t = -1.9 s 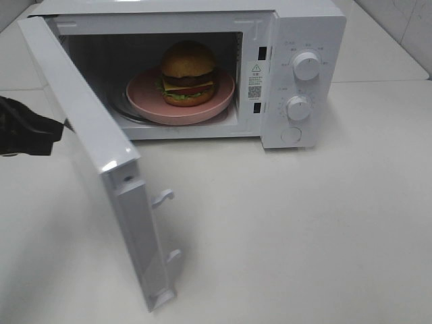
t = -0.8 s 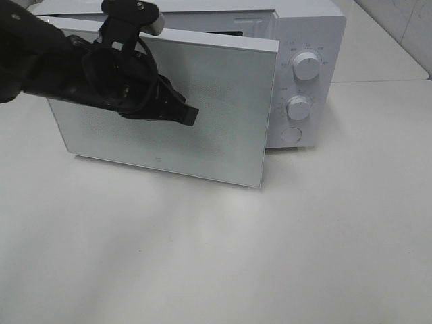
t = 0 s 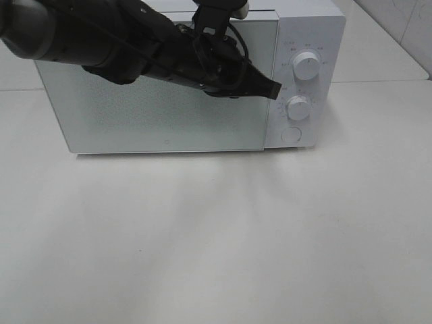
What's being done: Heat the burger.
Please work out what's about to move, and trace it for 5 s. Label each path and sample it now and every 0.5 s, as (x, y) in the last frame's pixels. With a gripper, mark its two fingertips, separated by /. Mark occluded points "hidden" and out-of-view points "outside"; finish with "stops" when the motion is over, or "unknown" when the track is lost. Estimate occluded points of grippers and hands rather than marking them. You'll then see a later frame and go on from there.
left gripper: (278, 92)/(275, 88) (289, 102)/(286, 98) (221, 116)/(235, 102) (153, 131)/(185, 106) (59, 98)/(80, 80) outside outside outside outside outside outside

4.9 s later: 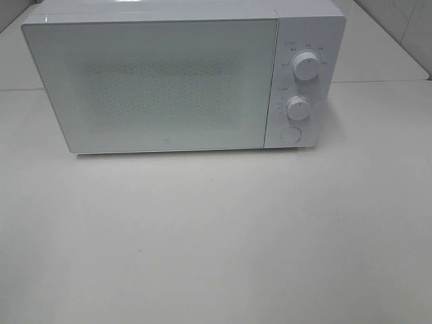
right gripper: outside outside outside outside (423, 82)/(431, 69) (396, 85)/(408, 71) (352, 90)/(370, 75) (297, 104)/(320, 95) (281, 112)/(308, 109) (281, 110)/(312, 109) (282, 105)/(313, 104)

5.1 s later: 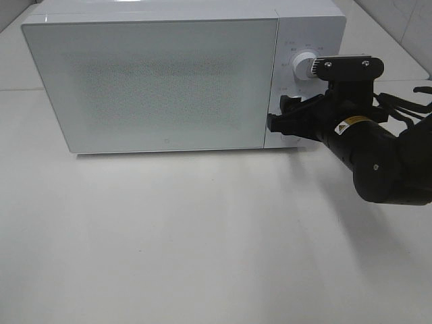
right gripper: (283, 103)/(313, 103) (279, 110)/(312, 109) (286, 109)/(310, 107) (291, 104)/(305, 114) (296, 99)/(299, 120) (296, 95)/(298, 124) (295, 97)/(299, 135) (268, 92)/(295, 124) (261, 135)/(283, 127) (305, 156)/(322, 151) (377, 159)/(374, 127)

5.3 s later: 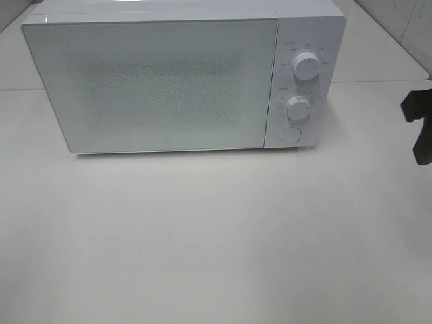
right gripper: (420, 161)/(406, 113) outside outside outside outside outside outside outside outside (382, 101)/(384, 92) (331, 123)/(334, 118)

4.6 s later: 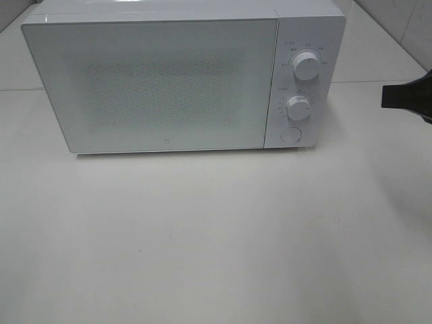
white microwave door: (157, 85) (157, 85) (157, 85) (157, 85) (157, 85) (157, 85) (157, 85) (156, 88) (154, 105) (123, 132) (98, 153)
right gripper: (382, 101)/(384, 92) (319, 128)/(321, 124) (269, 151)/(273, 147) (283, 140)/(286, 139) (291, 138)/(294, 136) (289, 137)/(292, 136) (287, 136)/(290, 135) (284, 137)/(287, 135) (283, 136)/(287, 134) (290, 136)/(293, 134) (291, 137)/(294, 134)

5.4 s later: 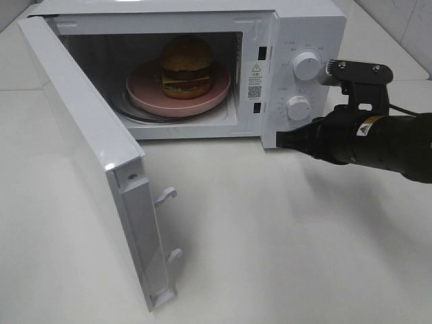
right gripper: (277, 141)/(281, 138) (283, 175)/(301, 182) (290, 193)/(313, 209) (285, 201)/(296, 199) (263, 200)/(261, 179) (225, 189)/(222, 169) (193, 178)/(189, 156) (171, 162)/(166, 141) (163, 153)/(159, 133) (159, 145)/(155, 126) (158, 157)/(153, 138)

